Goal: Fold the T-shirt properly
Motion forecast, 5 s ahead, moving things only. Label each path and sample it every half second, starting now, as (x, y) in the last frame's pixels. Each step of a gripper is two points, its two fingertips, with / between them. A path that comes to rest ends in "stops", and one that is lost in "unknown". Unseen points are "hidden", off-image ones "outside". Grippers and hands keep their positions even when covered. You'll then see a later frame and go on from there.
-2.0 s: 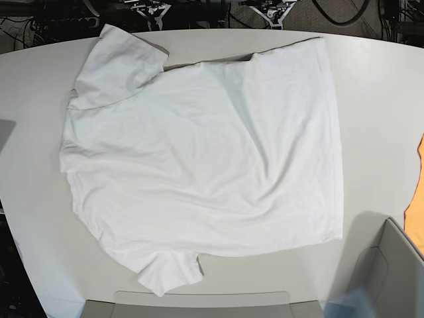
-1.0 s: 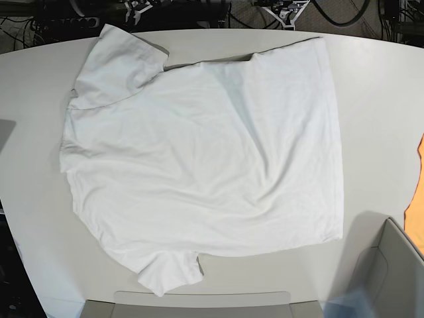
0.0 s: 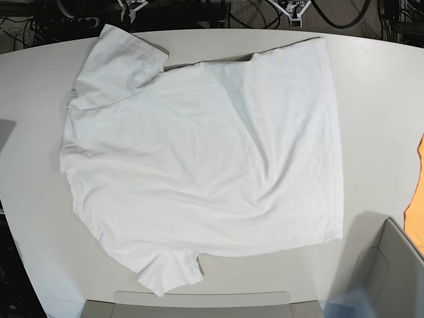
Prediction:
robot's left gripper: outside (289, 9)/(289, 9) (290, 5)/(289, 5) (294, 4)/(293, 4) outside outside (350, 24)/(350, 24) (370, 120)/(369, 120) (350, 166)/(349, 167) (310, 144)/(303, 144) (312, 119)/(305, 118)
robot's right gripper: outside outside outside outside outside outside outside (86, 51)/(86, 51) (77, 121)/(76, 121) (83, 106)/(66, 106) (81, 63)/(68, 59)

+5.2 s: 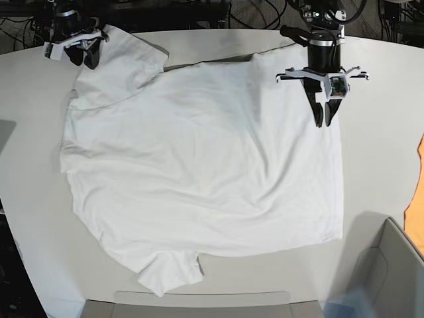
white T-shirt: (203, 156) (203, 157) (203, 157) (203, 157) (204, 158) (204, 160) (205, 163) (206, 170) (207, 180) (209, 187) (209, 192)
robot's left gripper: (311, 119)/(303, 119) (312, 104)/(305, 104) (339, 68)/(334, 75) (333, 47)/(327, 52) (297, 49)/(291, 53) (327, 55)/(326, 55) (332, 70)/(331, 71) (335, 111)/(334, 112) (335, 133)/(335, 134) (334, 159)/(333, 160) (333, 170)/(332, 171)
robot's right gripper: (93, 66)/(81, 62) (133, 61)/(121, 58) (132, 62)/(119, 60) (129, 62)/(116, 60) (129, 63)/(116, 61) (101, 77)/(100, 77) (84, 90)/(83, 90) (86, 121)/(84, 121) (88, 145)/(87, 145) (101, 168)/(100, 168) (106, 184)/(105, 184)

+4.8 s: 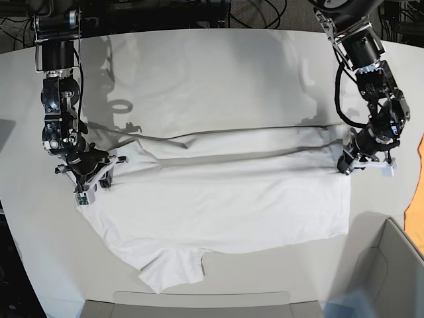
white T-shirt: (209, 191) (209, 193) (209, 193) (213, 185) (217, 178) (221, 170) (227, 138) (241, 125) (241, 125) (238, 122) (233, 117)
robot's left gripper: (335, 166)/(334, 167) (336, 174)/(332, 178) (366, 174)/(361, 178) (304, 150)/(303, 150) (303, 126)/(302, 126) (318, 91)/(318, 91) (331, 60)/(330, 60) (349, 82)/(349, 82) (346, 104)/(345, 104) (346, 103)/(345, 103) (342, 102)/(342, 102)
robot's right gripper: (102, 183)/(101, 183) (110, 184)/(96, 185) (91, 203)/(75, 203) (96, 153)/(94, 153) (78, 143)/(77, 143) (92, 109)/(90, 109) (86, 69)/(84, 69) (73, 109)/(72, 109) (127, 173)/(125, 173) (112, 122)/(111, 123) (115, 211)/(97, 214)

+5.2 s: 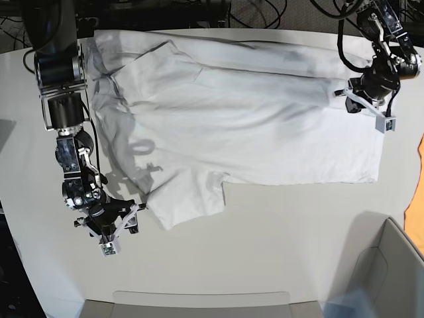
robot's left gripper: (342, 102)/(342, 102) (343, 109)/(343, 109) (343, 113)/(343, 113) (344, 117)/(343, 117) (345, 125)/(344, 125) (336, 132)/(335, 132) (330, 131)/(330, 131) (328, 130)/(327, 130) (325, 130)/(324, 130) (331, 151)/(331, 151) (342, 170)/(341, 170)
robot's right gripper: (128, 228)/(111, 230) (150, 208)/(134, 211) (159, 201)/(144, 206) (161, 198)/(161, 198) (155, 208)/(155, 208) (159, 211)/(142, 214) (174, 205)/(158, 210) (180, 205)/(163, 210) (174, 199)/(160, 203) (164, 205)/(162, 205) (168, 215)/(167, 216)

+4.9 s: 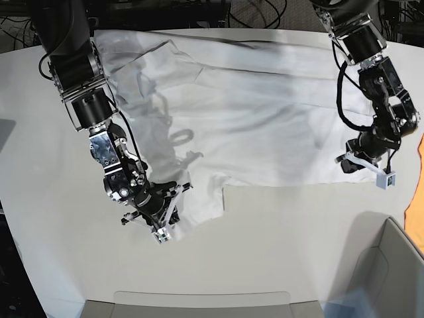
white T-shirt: (231, 116) (231, 116) (231, 116) (230, 116) (230, 116) (230, 114) (230, 112) (230, 109) (230, 99) (228, 91) (227, 89)
robot's left gripper: (337, 164)/(336, 164) (378, 183)/(370, 186) (376, 169)/(369, 173) (368, 162)/(361, 165) (348, 162)/(347, 163) (356, 178)/(356, 179) (368, 177)/(367, 177) (379, 154)/(378, 154) (384, 134)/(383, 134) (380, 123)/(380, 123) (384, 110)/(384, 110)
robot's right gripper: (168, 220)/(167, 220) (165, 206)/(164, 206) (162, 204)/(161, 204) (159, 203)/(158, 203) (157, 202)/(156, 202) (153, 242)/(151, 242) (159, 231)/(157, 231) (140, 188)/(138, 188) (129, 152)/(127, 153) (115, 114)/(113, 114) (114, 92)/(113, 93)

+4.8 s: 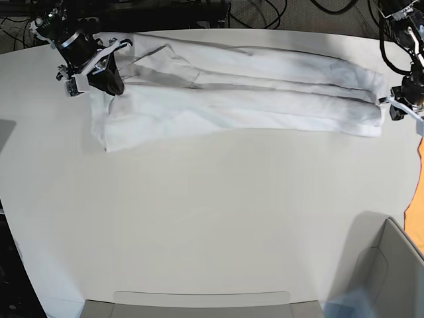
robot's left gripper: (385, 111)/(385, 111) (387, 109)/(380, 110) (379, 108)/(372, 108) (381, 112)/(374, 113) (373, 108)/(366, 108) (367, 106)/(367, 106) (388, 99)/(388, 98) (388, 99)/(379, 99) (369, 111)/(360, 111) (379, 109)/(370, 109) (369, 95)/(360, 95)
robot's right gripper: (113, 92)/(112, 93) (115, 87)/(114, 88) (129, 67)/(127, 68) (141, 65)/(122, 72) (139, 68)/(120, 74) (138, 70)/(120, 76) (139, 70)/(120, 76) (139, 72)/(120, 78) (137, 73)/(119, 80) (137, 76)/(118, 83) (135, 76)/(117, 84)

